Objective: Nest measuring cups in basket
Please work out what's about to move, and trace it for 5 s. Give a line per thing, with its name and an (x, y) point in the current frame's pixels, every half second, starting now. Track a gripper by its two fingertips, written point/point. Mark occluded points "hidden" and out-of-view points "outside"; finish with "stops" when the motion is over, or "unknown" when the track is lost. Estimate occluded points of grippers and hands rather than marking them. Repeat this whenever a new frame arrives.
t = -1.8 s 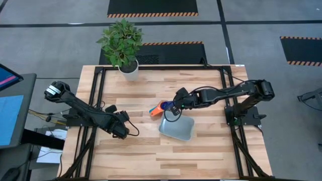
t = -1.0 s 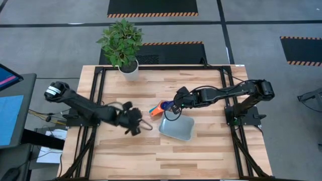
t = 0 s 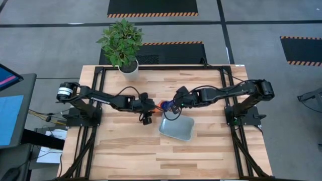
grey rectangular basket: (177, 126) (177, 126) (177, 126) (177, 126) (177, 126) (176, 126) (174, 129) (168, 135) (170, 138) (173, 139) (174, 139)
robot's left gripper: (154, 108)/(155, 112) (154, 108)/(155, 112) (154, 108)/(155, 112) (154, 107)/(155, 111) (155, 106)/(156, 110) (140, 117)/(142, 120) (133, 120)/(134, 124) (140, 120)/(142, 124) (146, 129)/(147, 132) (153, 142)/(154, 145) (138, 135)/(139, 138)
robot's right gripper: (176, 101)/(177, 101) (176, 103)/(176, 103) (177, 105)/(178, 105) (175, 109)/(175, 108) (177, 103)/(178, 103) (187, 111)/(188, 110) (181, 119)/(182, 119) (172, 123)/(172, 123) (172, 121)/(172, 121) (171, 120)/(172, 119) (179, 106)/(179, 106)

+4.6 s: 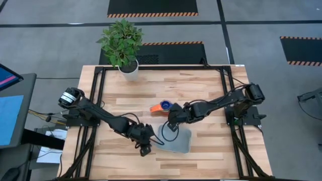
blue measuring cup: (169, 107) (167, 107) (165, 108) (163, 109) stops
robot's left gripper: (151, 142)/(152, 145) (137, 134)/(139, 138) (138, 135)/(139, 139) (139, 133)/(140, 137) (142, 130)/(143, 134) (135, 127)/(137, 131) (109, 120)/(110, 124) (109, 121)/(110, 123) (113, 123)/(114, 125) stops
robot's right gripper: (172, 117)/(173, 116) (178, 105)/(179, 104) (179, 104)/(179, 103) (168, 114)/(168, 113) (171, 114)/(172, 114) (165, 119)/(165, 118) (151, 108)/(151, 107) (162, 113)/(162, 113) (157, 122)/(157, 121) stops

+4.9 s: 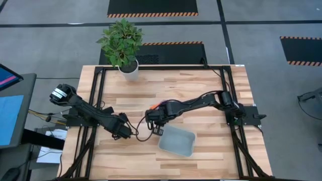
robot's left gripper: (114, 121)/(115, 124) (114, 121)/(115, 124) (114, 121)/(115, 124) (125, 112)/(126, 115) (134, 106)/(136, 108) (146, 101)/(148, 103) (149, 100)/(151, 102) (152, 109)/(154, 111) (150, 115)/(151, 116) (119, 117)/(121, 119) (121, 117)/(123, 119)
robot's right gripper: (157, 123)/(157, 122) (155, 117)/(156, 116) (154, 116)/(155, 115) (182, 98)/(182, 98) (193, 101)/(194, 100) (174, 110)/(174, 109) (173, 115)/(173, 114) (175, 113)/(175, 113) (174, 111)/(174, 111) (171, 107)/(171, 107) (166, 107)/(171, 105)

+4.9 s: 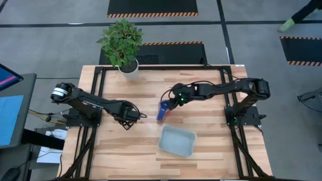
blue measuring cup: (163, 109) (163, 110) (162, 111) (160, 112) (158, 113) (158, 115) (158, 115) (159, 114) (164, 113) (173, 128) (176, 141)
stack of colourful measuring cups: (164, 110) (163, 110) (162, 111) (160, 112) (159, 114) (158, 115) (158, 116) (158, 115) (162, 114) (171, 129) (174, 141)
robot's left gripper: (120, 117)/(121, 119) (124, 117)/(126, 119) (124, 117)/(126, 119) (124, 117)/(126, 119) (132, 116)/(133, 118) (132, 116)/(133, 118) (132, 116)/(133, 118) (129, 115)/(130, 117) (125, 113)/(126, 115) (121, 113)/(122, 115) (120, 114)/(122, 116)
robot's right gripper: (167, 105)/(170, 104) (165, 105)/(173, 103) (162, 108)/(170, 107) (162, 108)/(169, 107) (162, 111)/(167, 110) (162, 111)/(166, 111) (161, 111)/(163, 110) (161, 111)/(163, 111) (164, 104)/(165, 103) (175, 125)/(177, 124) (176, 135)/(178, 134)

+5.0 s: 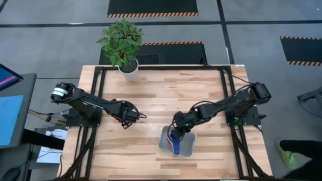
blue measuring cup: (176, 141) (174, 143) (172, 145) stops
robot's left gripper: (120, 114)/(122, 116) (121, 114)/(122, 116) (121, 113)/(122, 116) (128, 115)/(129, 117) (129, 115)/(130, 118) (130, 116)/(131, 118) (131, 116)/(132, 118) stops
robot's right gripper: (176, 135)/(178, 134) (174, 137)/(178, 134) (171, 135)/(175, 132) (163, 145)/(163, 140) (154, 151)/(154, 147) (158, 156)/(158, 154) (162, 151)/(162, 151) (164, 153)/(164, 152) (163, 154)/(163, 153) (162, 144)/(163, 144) (161, 143)/(161, 143)

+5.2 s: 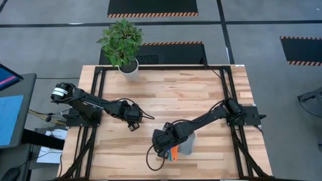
robot's left gripper: (133, 116)/(134, 118) (133, 116)/(134, 118) (133, 115)/(134, 117) (133, 114)/(134, 117) (133, 114)/(134, 117) (134, 115)/(135, 117) (135, 115)/(136, 117) (135, 115)/(136, 117) (136, 115)/(137, 117) (135, 114)/(137, 116) (129, 98)/(130, 100)
robot's right gripper: (161, 144)/(161, 143) (162, 145)/(163, 144) (165, 147)/(165, 146) (167, 150)/(168, 149) (170, 143)/(170, 142) (178, 123)/(178, 123) (197, 115)/(197, 114) (201, 106)/(201, 105) stops

